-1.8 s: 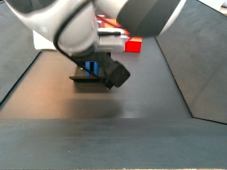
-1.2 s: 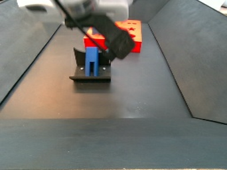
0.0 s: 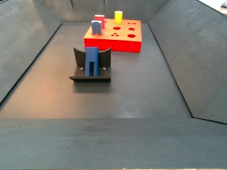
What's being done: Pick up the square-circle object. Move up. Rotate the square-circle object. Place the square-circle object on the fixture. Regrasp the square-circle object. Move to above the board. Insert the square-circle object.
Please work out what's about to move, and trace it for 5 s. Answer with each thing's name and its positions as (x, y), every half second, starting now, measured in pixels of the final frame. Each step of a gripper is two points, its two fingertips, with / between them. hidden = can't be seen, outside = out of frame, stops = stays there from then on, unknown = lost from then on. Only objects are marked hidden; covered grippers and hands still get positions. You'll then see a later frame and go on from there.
blue two-pronged square-circle peg: (92, 61) (92, 61) (92, 61) (92, 61) (92, 61) (92, 61) (92, 61) (93, 61) (97, 59) (111, 43) (133, 21)
gripper: (74, 6)/(103, 4) (74, 8)/(104, 4) (74, 7)/(105, 5) (74, 5)/(106, 4) (73, 4)/(105, 2) (78, 24)/(107, 21) (80, 43)/(107, 41) (81, 57)/(106, 55) (91, 58)/(103, 57) (106, 41)/(119, 40) (126, 20)/(140, 19)

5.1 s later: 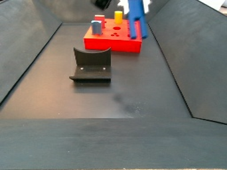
blue two-pronged square-circle peg: (137, 17) (150, 1) (146, 6) (145, 7) (148, 7) stops
gripper: (130, 16)/(145, 15) outside outside outside/(153, 2) outside/(154, 2) outside/(152, 2) outside/(149, 2) outside/(147, 2) outside/(144, 2) outside/(142, 1) (155, 1)/(141, 1)

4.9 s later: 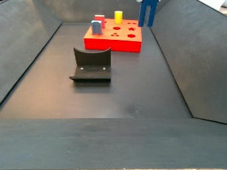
blue two-pronged square-circle peg: (148, 7) (149, 8) (147, 23) (145, 40) (142, 53) (141, 58) stops
gripper: (155, 1)/(141, 1) (156, 2)/(141, 1) (153, 22)/(140, 22) (150, 38)/(137, 39) (147, 52)/(135, 52) (150, 56)/(130, 56) (152, 56)/(128, 56) (152, 56)/(128, 56) (152, 56)/(127, 56) (156, 43)/(129, 43) (158, 35)/(131, 37)

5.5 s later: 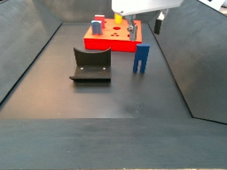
blue two-pronged square-circle peg: (141, 58) (141, 58) (141, 58) (141, 58) (141, 58) (141, 58) (141, 58) (141, 58) (141, 58) (141, 58) (145, 53)
gripper: (155, 34)/(134, 39) (151, 32)/(137, 41) (147, 31)/(143, 42) (142, 31)/(148, 43) (138, 31)/(153, 42) (134, 32)/(157, 41) (132, 33)/(159, 39) (131, 35)/(159, 37) (131, 38)/(159, 38) (130, 52)/(156, 52) (137, 56)/(148, 56)

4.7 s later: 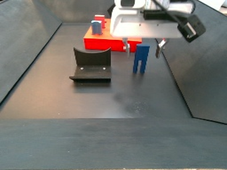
blue two-pronged square-circle peg: (141, 58) (147, 50) (156, 32) (166, 15) (174, 1) hidden hidden hidden hidden hidden hidden
gripper: (130, 56)/(155, 56) (140, 50)/(152, 50) (149, 32)/(161, 33) (157, 14)/(171, 15) outside outside outside outside outside outside outside

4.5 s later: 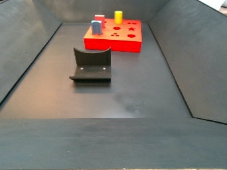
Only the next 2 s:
blue two-pronged square-circle peg: hidden hidden (132, 4) (133, 10) (133, 11)
gripper: outside outside (127, 1)/(135, 1) (129, 10)/(137, 10) (129, 10)/(137, 11)

